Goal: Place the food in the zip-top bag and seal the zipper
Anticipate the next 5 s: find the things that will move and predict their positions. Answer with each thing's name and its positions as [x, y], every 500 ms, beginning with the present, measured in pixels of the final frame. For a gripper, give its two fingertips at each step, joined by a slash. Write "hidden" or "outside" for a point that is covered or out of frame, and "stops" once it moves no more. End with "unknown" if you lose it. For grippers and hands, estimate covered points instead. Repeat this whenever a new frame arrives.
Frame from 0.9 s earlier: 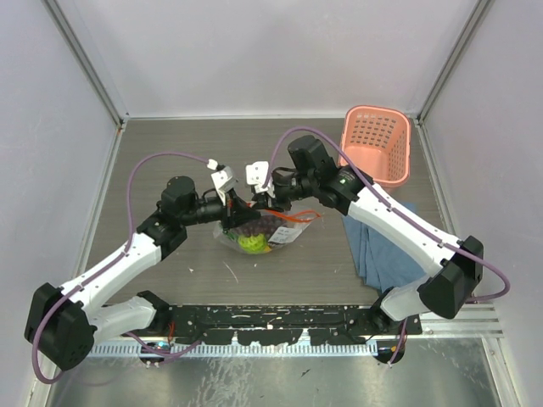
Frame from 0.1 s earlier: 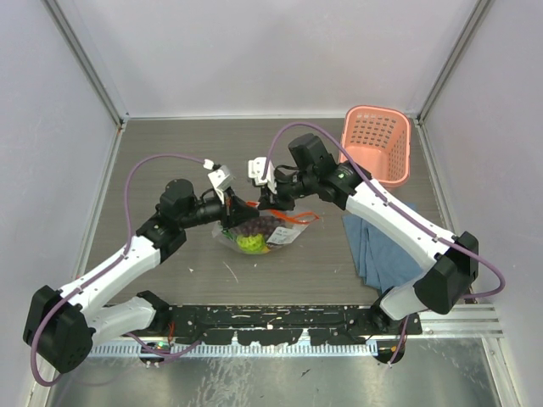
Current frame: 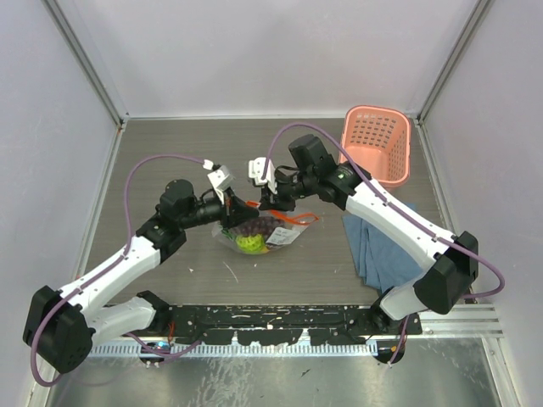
clear zip-top bag of fruit: [264, 230] [259, 227] [264, 219] [273, 214] [275, 216] [282, 218] [284, 219] [275, 218] [268, 211] [265, 194] [264, 192]
robot's left gripper: [258, 211]/[258, 211] [251, 205]/[251, 205] [241, 198]/[242, 199] [232, 194]/[232, 194] [245, 182]/[259, 200] [264, 189]/[272, 205] [272, 202]/[273, 204] [261, 202]/[262, 202] [244, 192]/[245, 192] [240, 173]/[240, 173] [241, 185]/[242, 186]
robot's right gripper: [261, 206]/[261, 204] [271, 208]/[271, 206] [283, 208]/[283, 205] [293, 207]/[294, 204] [291, 206]/[292, 204] [288, 204]/[289, 202] [288, 204]/[289, 202] [291, 201]/[292, 199] [308, 190]/[309, 187] [305, 168]/[307, 166] [300, 185]/[302, 184]

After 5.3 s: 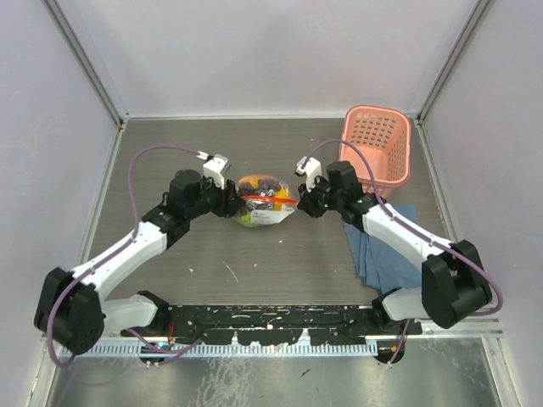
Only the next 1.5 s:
robot's left gripper: [235, 196]/[244, 201] [200, 201]/[224, 204] [142, 207]/[174, 206] [107, 221]/[141, 218]
robot's right gripper: [298, 206]/[301, 203] [302, 199]/[317, 186] [350, 190]/[386, 183] [380, 194]/[416, 199]

